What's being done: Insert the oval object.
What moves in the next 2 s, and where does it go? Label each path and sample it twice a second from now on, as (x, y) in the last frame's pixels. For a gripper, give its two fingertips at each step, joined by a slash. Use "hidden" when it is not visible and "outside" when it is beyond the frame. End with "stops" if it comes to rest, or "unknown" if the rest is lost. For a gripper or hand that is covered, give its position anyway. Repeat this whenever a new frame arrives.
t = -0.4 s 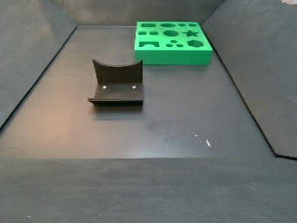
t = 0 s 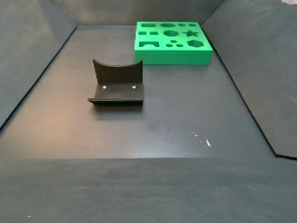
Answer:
blue oval peg: hidden (166, 2) (168, 9) (169, 12) (168, 14)
robot gripper: outside outside (159, 2)/(178, 4) (160, 6)/(178, 8) (159, 9)/(176, 11)

